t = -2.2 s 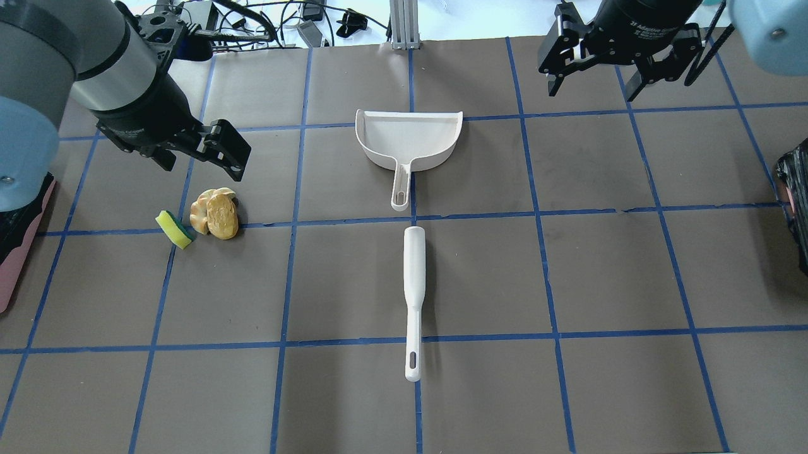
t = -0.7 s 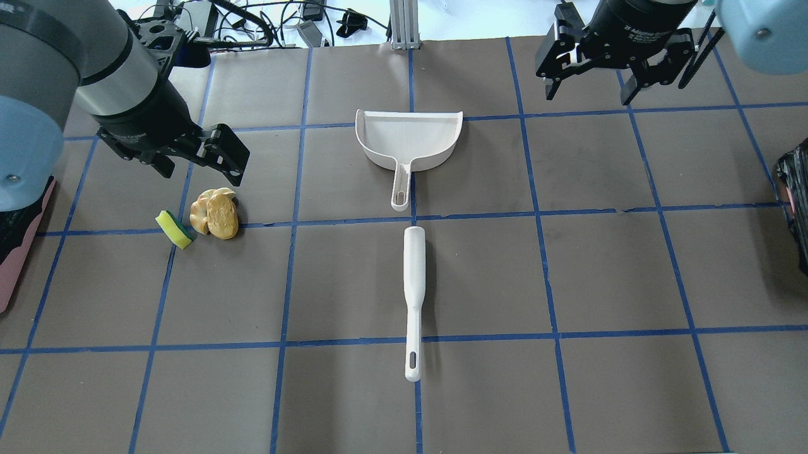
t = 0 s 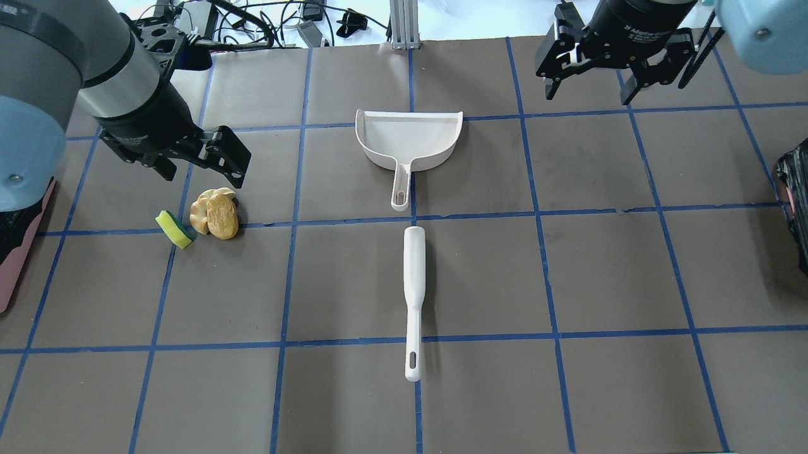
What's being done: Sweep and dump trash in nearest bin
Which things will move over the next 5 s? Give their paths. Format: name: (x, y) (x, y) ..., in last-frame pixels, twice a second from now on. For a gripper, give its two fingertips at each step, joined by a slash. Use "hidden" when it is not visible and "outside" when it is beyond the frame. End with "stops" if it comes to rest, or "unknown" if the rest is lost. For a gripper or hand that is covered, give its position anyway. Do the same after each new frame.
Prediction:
white dustpan: (408, 146) (408, 146) (408, 146) (408, 146) (408, 146) (408, 146) (408, 146) (408, 146) (402, 141) (394, 134) (387, 127)
robot's left gripper: (177, 176)/(240, 183) (177, 178)/(240, 185) (186, 169)/(247, 175) (218, 149)/(274, 151) (270, 133)/(322, 133) (328, 119)/(376, 118) (366, 151)/(410, 150) (377, 179)/(418, 180) (387, 190)/(420, 190) (395, 191)/(411, 192) (371, 176)/(387, 177)
robot's right gripper: (551, 94)/(620, 99) (551, 96)/(620, 101) (552, 96)/(621, 102) (541, 108)/(609, 114) (452, 230)/(515, 228) (412, 296)/(470, 293) (389, 325)/(442, 321) (395, 341)/(442, 338) (403, 346)/(436, 344) (406, 351)/(421, 351) (406, 349)/(421, 350)

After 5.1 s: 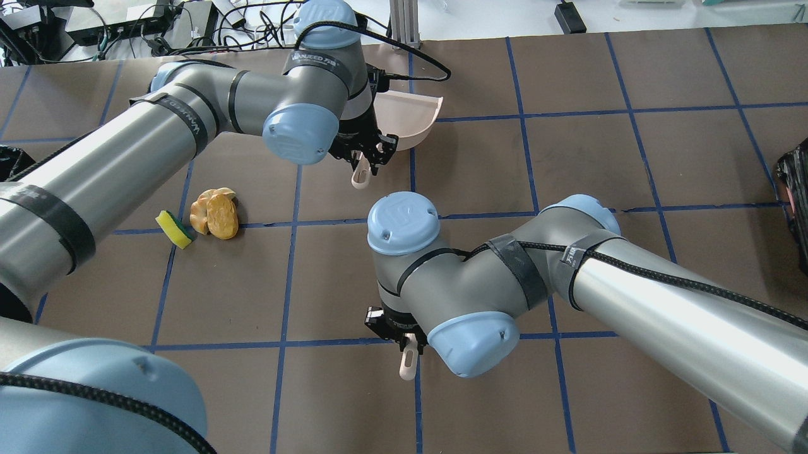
white dustpan: (385, 126) (337, 110) (298, 115) (239, 129) (165, 156) (127, 180) (94, 203) (78, 216) (91, 213) (98, 213) (104, 220)
white hand brush: (419, 300) (423, 289) (404, 272) (380, 260) (363, 258) (325, 254) (282, 251) (250, 250) (235, 254) (224, 256) (222, 256)
robot's left gripper: (359, 170)/(375, 172) (290, 152)/(305, 156) (235, 146)/(247, 154) (162, 153)/(168, 164) (75, 165)/(74, 179) outside outside outside (6, 194)/(1, 208) (8, 195)/(2, 209) (15, 201)/(10, 215)
robot's right gripper: (406, 347)/(420, 349) (399, 333)/(412, 339) (379, 313)/(392, 320) (348, 298)/(359, 306) (331, 296)/(343, 304) (299, 288)/(310, 296) (244, 284)/(255, 292) (214, 286)/(225, 294) (195, 293)/(206, 301) (187, 287)/(197, 295) (184, 287)/(194, 294)

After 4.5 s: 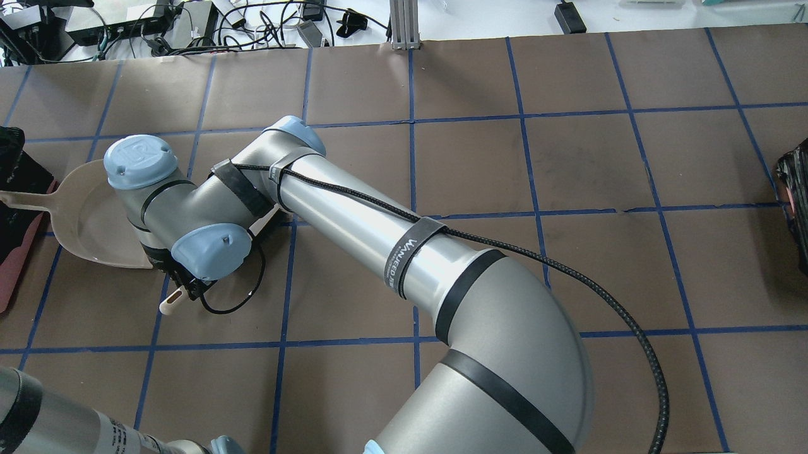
white dustpan: (98, 213) (104, 221) (108, 222) (112, 222) (114, 222) (115, 221) (119, 214) (129, 208) (118, 205) (89, 205) (49, 198)
white hand brush: (223, 256) (222, 256) (201, 248) (177, 240) (162, 233) (170, 228) (228, 202) (309, 200) (364, 225) (397, 261) (411, 285)
yellow and green sponge: hidden hidden hidden hidden (133, 253) (133, 253) (139, 247) (149, 242) (137, 240) (107, 240) (58, 234)
golden-brown bread roll: hidden hidden hidden hidden (130, 219) (127, 217) (133, 211) (143, 204) (131, 201) (102, 201) (55, 193)
pale croissant: hidden hidden hidden hidden hidden hidden (150, 190) (158, 186) (148, 182) (121, 180) (77, 171)
robot's left gripper: (8, 195)/(2, 209) (16, 202)/(10, 216) (19, 204)/(14, 217) (23, 205)/(17, 219) (28, 207)/(22, 221) (28, 206)/(23, 220) (31, 203)/(26, 217) (43, 199)/(38, 213) (46, 204)/(41, 219) (8, 203)/(2, 218) outside
robot's right gripper: (186, 287)/(197, 295) (183, 287)/(194, 294) (174, 286)/(186, 291) (169, 288)/(184, 289) (165, 286)/(180, 281) (176, 282)/(191, 278) (224, 260)/(239, 258) (308, 247)/(323, 247) (382, 288)/(397, 288) (396, 319)/(411, 321) (400, 336)/(416, 338)

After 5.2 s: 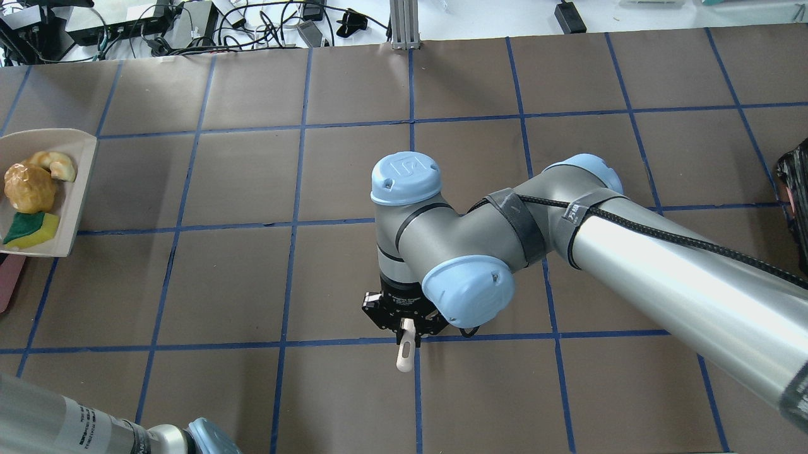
white dustpan: (28, 193) (0, 185) hidden hidden hidden hidden hidden hidden hidden (0, 69) (36, 60)
yellow and green sponge: (30, 230) (0, 222) hidden hidden hidden hidden (2, 174) stops
golden-brown bread roll: (29, 188) (0, 187) hidden hidden hidden hidden hidden hidden hidden hidden hidden
pale croissant: (52, 165) (13, 159) hidden hidden hidden hidden hidden hidden hidden hidden hidden
robot's right gripper: (402, 340)/(417, 343) (399, 337)/(414, 339) (399, 336)/(414, 338) (399, 332)/(415, 333) (394, 326)/(416, 329) (388, 301)/(411, 303) (359, 221)/(389, 222) (365, 208)/(425, 208) (378, 206)/(452, 204) (476, 144)/(549, 132) (553, 121)/(626, 106)

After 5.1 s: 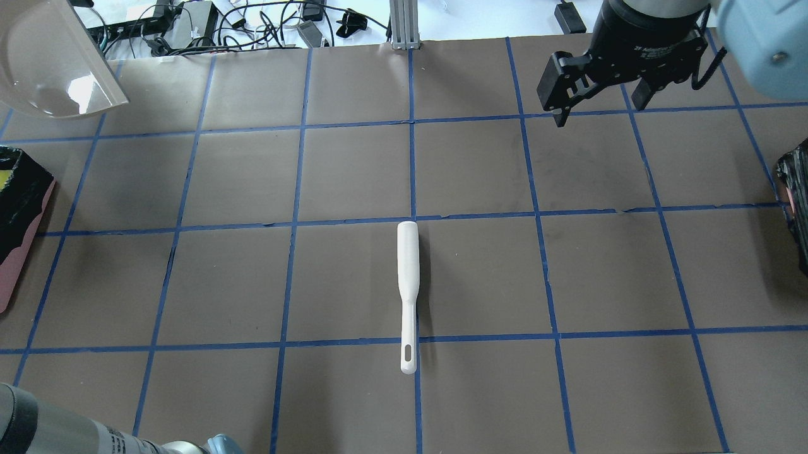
white dustpan: (44, 58) (86, 60) (141, 59) (212, 64) (287, 76) (347, 92) (400, 109) (421, 122) (428, 130) (425, 134) (423, 137)
robot's left gripper: outside (1, 105)/(14, 118) (73, 108)/(88, 118) (150, 114)/(167, 121) (247, 128)/(265, 132) (309, 147)/(326, 148) (367, 150)/(384, 151) (393, 160)/(409, 161) (399, 168)/(415, 169) (399, 171)/(415, 172) (390, 170)/(423, 171)

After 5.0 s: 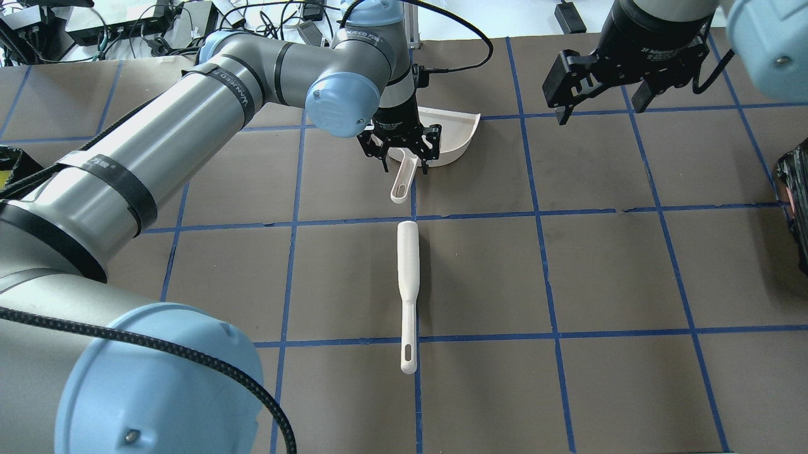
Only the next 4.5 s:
robot's left gripper: (392, 170)/(422, 172) (372, 156)/(419, 158) (316, 140)/(366, 142) (264, 139)/(318, 138) (223, 150)/(284, 150) (199, 158)/(267, 158) (172, 173)/(241, 174) (155, 175)/(225, 174) stops

